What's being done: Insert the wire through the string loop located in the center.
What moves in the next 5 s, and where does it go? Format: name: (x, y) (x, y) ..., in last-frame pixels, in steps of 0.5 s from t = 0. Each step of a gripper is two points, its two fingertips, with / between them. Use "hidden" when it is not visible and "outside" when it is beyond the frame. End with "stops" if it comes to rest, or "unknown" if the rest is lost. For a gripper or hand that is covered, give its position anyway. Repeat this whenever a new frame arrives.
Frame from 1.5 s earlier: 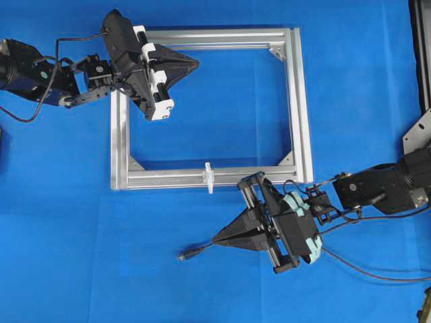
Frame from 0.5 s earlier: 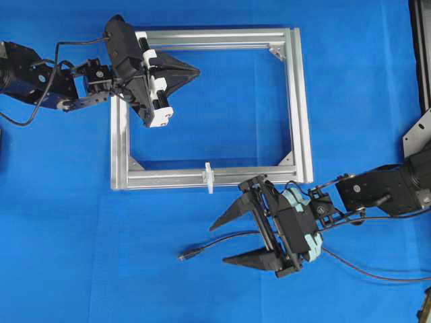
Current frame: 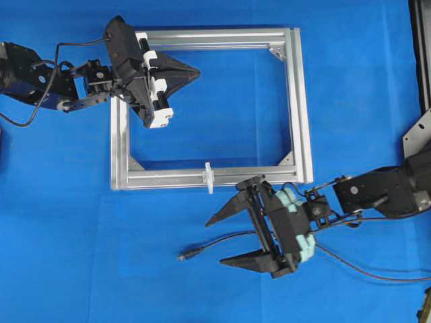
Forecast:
black wire with USB plug: (304, 242) (304, 241) (304, 239) (304, 239) (303, 239) (303, 238) (303, 238) (303, 238) (303, 238) (310, 234) (327, 225)
robot's right gripper: (223, 269)/(207, 226) (212, 265)/(202, 226) (209, 254)/(204, 234) (210, 244)/(210, 243) (210, 246)/(209, 245) (209, 249)/(209, 248) (210, 249)/(209, 248) (210, 249)/(209, 248) (210, 249)/(209, 248) (216, 247)/(216, 246) (252, 234)/(251, 233)

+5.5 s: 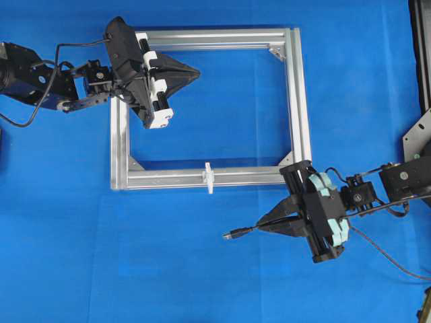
black wire with USB plug: (333, 221) (331, 194) (330, 186) (330, 186) (330, 186) (330, 186) (330, 186) (325, 188) (311, 194) stops
robot's left gripper: (195, 77)/(196, 80) (196, 78)/(196, 81) (196, 78)/(196, 81) (196, 78)/(196, 81) (196, 78)/(196, 81) (196, 78)/(196, 81) (196, 78)/(196, 81) (196, 78)/(197, 81) (196, 78)/(196, 81) (192, 81)/(193, 83) (185, 142)/(185, 145)
robot's right gripper: (260, 230)/(260, 229) (253, 188)/(253, 187) (252, 176)/(252, 175) (252, 175)/(252, 174) (252, 176)/(252, 175) (252, 176)/(252, 175) (252, 176)/(252, 175) (244, 178)/(244, 177) (218, 181)/(218, 180) (212, 181)/(212, 180) (212, 181)/(212, 180)

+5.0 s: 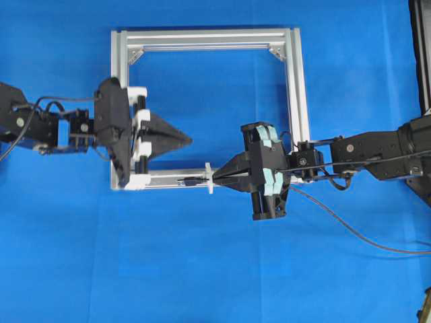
black wire with USB plug: (308, 196) (308, 196) (308, 196) (308, 196) (308, 196) (308, 196) (308, 195) (308, 195) (308, 195) (298, 197) (274, 208)
robot's left gripper: (185, 143)/(185, 146) (184, 162)/(184, 165) (185, 146)/(184, 189) (186, 150)/(185, 194) (191, 158)/(190, 201) (191, 158)/(190, 201) (190, 173)/(190, 186) (190, 178)/(190, 184) (190, 178)/(189, 184) (179, 176)/(179, 182) (123, 173)/(122, 180)
robot's right gripper: (212, 181)/(212, 180) (212, 182)/(212, 180) (213, 182)/(212, 180) (213, 182)/(212, 181) (212, 182)/(212, 181) (212, 182)/(212, 180) (212, 181)/(212, 180) (213, 181)/(213, 179) (216, 204)/(214, 158) stops

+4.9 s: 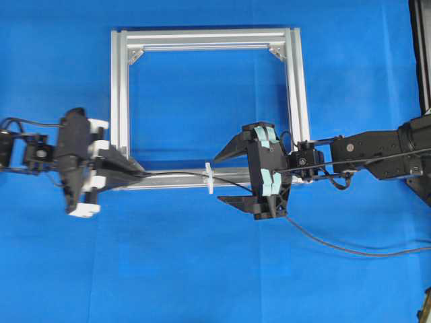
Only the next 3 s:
black wire with USB plug: (275, 207) (270, 212) (265, 216) (261, 219) stops
robot's left gripper: (136, 174)/(136, 180) (96, 168)/(95, 174) (95, 169)/(94, 175) (95, 150)/(90, 191) (96, 146)/(90, 190) (90, 138)/(83, 183) (90, 138)/(83, 183)
robot's right gripper: (216, 204)/(214, 158) (216, 204)/(214, 158) (216, 204)/(213, 158) (216, 204)/(213, 158) (219, 201)/(216, 152) (228, 199)/(224, 147) (228, 199)/(224, 147)

